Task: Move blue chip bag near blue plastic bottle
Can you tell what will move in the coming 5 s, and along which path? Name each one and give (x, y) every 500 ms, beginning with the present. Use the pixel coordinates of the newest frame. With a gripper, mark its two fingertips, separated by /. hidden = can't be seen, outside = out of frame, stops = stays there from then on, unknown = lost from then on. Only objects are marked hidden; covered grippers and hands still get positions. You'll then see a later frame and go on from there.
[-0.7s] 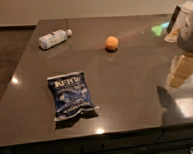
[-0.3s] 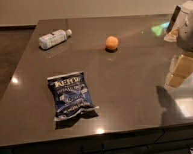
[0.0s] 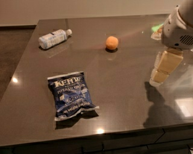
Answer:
blue chip bag: (71, 96) (71, 96) (71, 96) (71, 96) (71, 96) (71, 96) (71, 95) (70, 92) (70, 85) (66, 73) (62, 65)
robot gripper: (154, 84)/(152, 37) (134, 87)/(134, 42) (116, 94)/(118, 49) (102, 105)/(107, 59) (90, 115)/(97, 69) (86, 122)/(92, 77) (83, 117)/(88, 87) (82, 105)/(86, 91) (85, 89)/(87, 84) (77, 70)/(79, 66) (70, 58)/(71, 55)

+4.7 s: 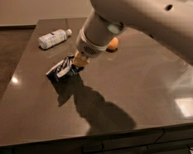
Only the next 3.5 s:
blue chip bag: (65, 69) (60, 62) (55, 56) (51, 51) (51, 49) (52, 50) (51, 53) (51, 55)
robot gripper: (74, 63)/(76, 60) (67, 56)/(69, 53) (60, 48)/(62, 45) (55, 43)/(57, 41) (55, 42)/(58, 40) (55, 44)/(60, 40) (52, 50)/(63, 40) (50, 54)/(64, 40)

